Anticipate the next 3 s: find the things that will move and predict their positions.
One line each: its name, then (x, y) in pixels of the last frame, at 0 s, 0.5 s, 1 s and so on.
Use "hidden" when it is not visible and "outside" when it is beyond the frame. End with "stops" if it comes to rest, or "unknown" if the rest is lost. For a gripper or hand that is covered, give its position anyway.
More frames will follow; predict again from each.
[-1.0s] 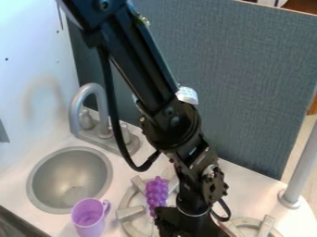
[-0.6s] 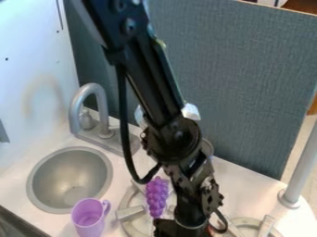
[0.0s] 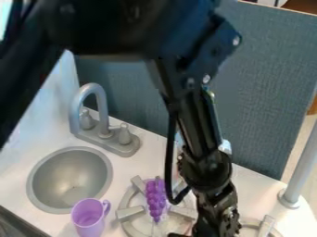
red-orange toy: hidden (205, 233) (225, 234) (245, 235) (258, 235) (269, 235) (280, 234)

